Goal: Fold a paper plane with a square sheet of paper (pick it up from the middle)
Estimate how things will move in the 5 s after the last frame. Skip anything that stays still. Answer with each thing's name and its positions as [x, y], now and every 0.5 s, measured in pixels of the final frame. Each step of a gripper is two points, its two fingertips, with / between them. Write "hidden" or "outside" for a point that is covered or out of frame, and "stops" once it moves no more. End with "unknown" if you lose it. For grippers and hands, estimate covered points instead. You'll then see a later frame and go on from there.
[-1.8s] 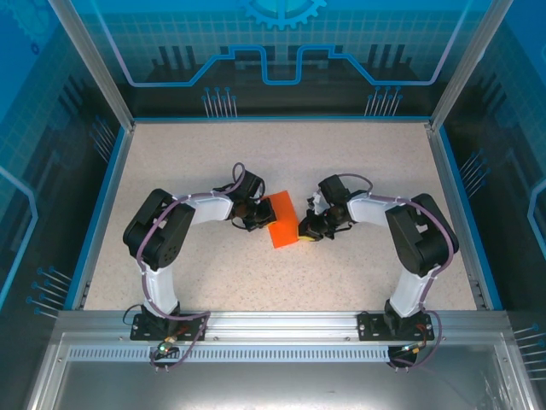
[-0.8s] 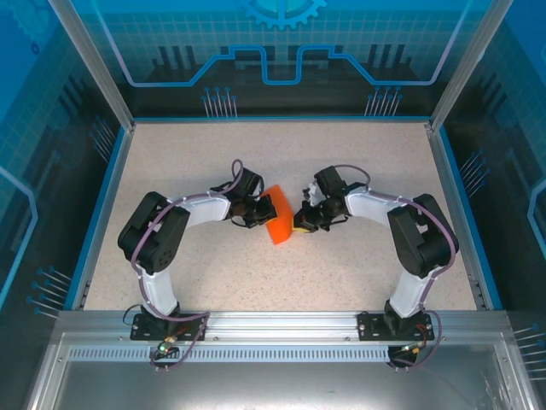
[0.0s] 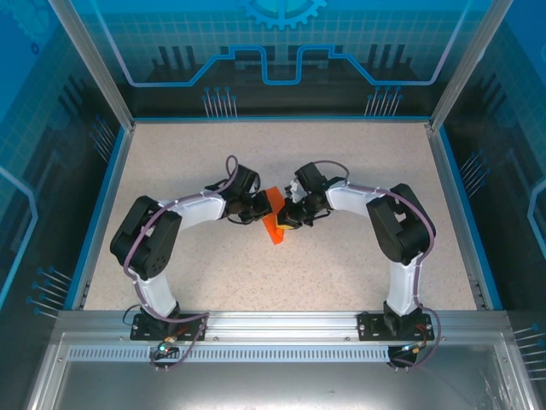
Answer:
robot's left gripper: [269, 212]/[269, 212] [264, 214]/[264, 214] [264, 214]/[264, 214] [264, 214]/[264, 214] [264, 214]/[264, 214] [264, 214]/[264, 214] [264, 214]/[264, 214] [264, 214]/[264, 214] [260, 213]/[260, 213] [254, 210]/[254, 210] [268, 216]/[268, 216]
robot's right gripper: [278, 226]/[278, 226] [275, 224]/[276, 224] [274, 223]/[275, 223] [272, 221]/[273, 221] [272, 222]/[273, 222] [272, 223]/[273, 223] [271, 222]/[271, 222] [271, 223]/[272, 223] [268, 221]/[272, 223] [267, 221]/[272, 223] [271, 223]/[272, 223]

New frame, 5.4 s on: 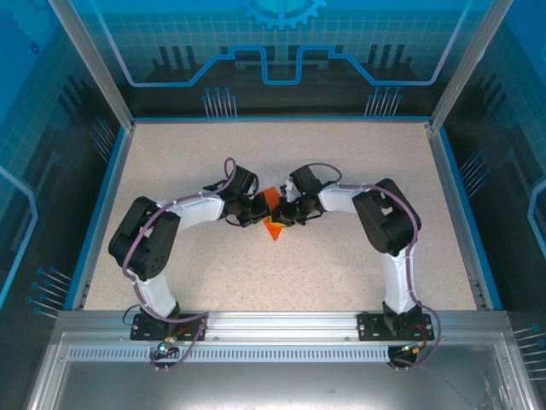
robot's right gripper: [272, 223]/[272, 223] [272, 223]/[272, 223] [271, 223]/[271, 223] [276, 214]/[276, 214] [287, 213]/[290, 214] [281, 214]/[285, 215] [281, 216]/[287, 217] [281, 219]/[284, 219] [279, 216]/[282, 216] [275, 224]/[277, 225] [274, 226]/[276, 226]

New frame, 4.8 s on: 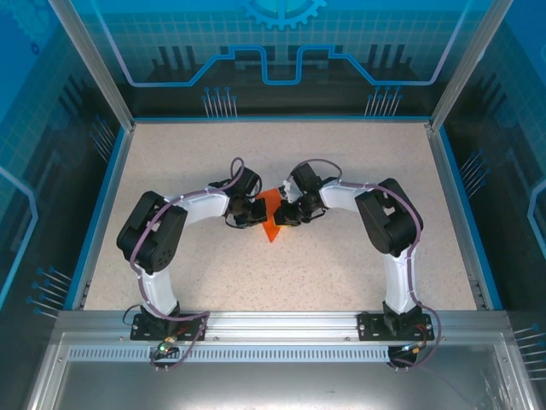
robot's left gripper: [263, 221]/[263, 221] [268, 227]/[268, 227] [267, 230]/[267, 230] [263, 241]/[263, 241] [264, 241]/[264, 241] [269, 239]/[269, 239] [267, 241]/[267, 241] [265, 243]/[265, 243] [267, 243]/[268, 243] [264, 245]/[264, 245] [262, 247]/[262, 247]

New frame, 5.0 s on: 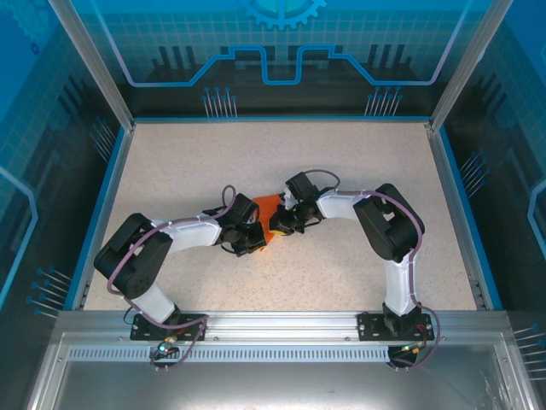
robot's left gripper: [262, 247]/[262, 247] [264, 241]/[264, 241] [266, 239]/[266, 239] [264, 240]/[264, 240] [263, 240]/[263, 240] [262, 240]/[262, 240] [262, 241]/[262, 241] [260, 237]/[260, 237] [268, 230]/[268, 230] [266, 237]/[266, 237] [264, 239]/[264, 239]
robot's right gripper: [270, 231]/[272, 232] [270, 232]/[272, 232] [270, 232]/[271, 232] [270, 231]/[271, 232] [273, 225]/[274, 225] [273, 228]/[275, 228] [295, 202]/[296, 202] [270, 226]/[270, 226] stops

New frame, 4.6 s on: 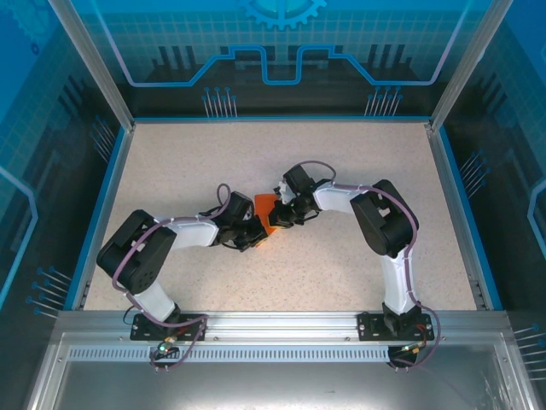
orange sheet of paper: [268, 215] [268, 215] [268, 215] [268, 215] [269, 215] [270, 215] [270, 215] [278, 209] [292, 201] [291, 202] [288, 208]
robot's left gripper: [265, 238]/[265, 238] [263, 239]/[263, 239] [256, 244]/[256, 244] [262, 233]/[262, 233] [259, 241]/[259, 241] [259, 242]/[259, 242] [259, 242]/[259, 242] [260, 243]/[260, 243] [263, 237]/[263, 237] [279, 220]/[282, 218] [276, 228]/[278, 227]
robot's right gripper: [271, 227]/[271, 227] [270, 227]/[271, 227] [271, 227]/[271, 227] [271, 227]/[271, 227] [271, 227]/[272, 227] [267, 232]/[268, 232] [265, 234]/[265, 234] [281, 224]/[281, 224] [292, 206]/[294, 207] [297, 208]/[299, 209] [286, 225]/[288, 225]

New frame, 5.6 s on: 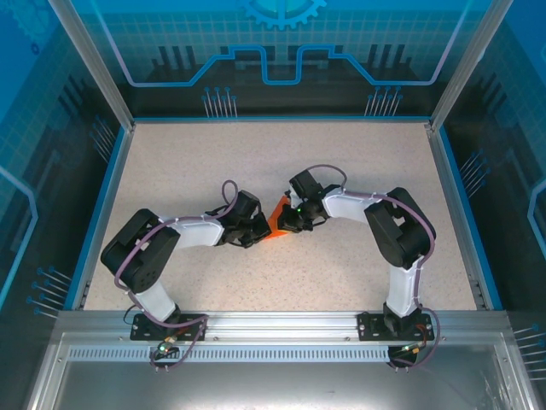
robot's left gripper: [268, 233]/[268, 233] [266, 235]/[266, 235] [267, 236]/[267, 236] [240, 226]/[255, 215] [205, 234]/[229, 215] [230, 228]/[252, 216] [278, 226]/[282, 225] [278, 227]/[280, 226] [274, 229]/[276, 228] stops
robot's right gripper: [279, 229]/[281, 229] [280, 232]/[281, 232] [304, 223]/[306, 224] [271, 220]/[276, 220] [265, 235]/[268, 235] [277, 228]/[287, 227] [296, 219]/[310, 225] [294, 221]/[307, 228] [292, 224]/[305, 230] [292, 222]/[303, 229] [290, 222]/[299, 227]

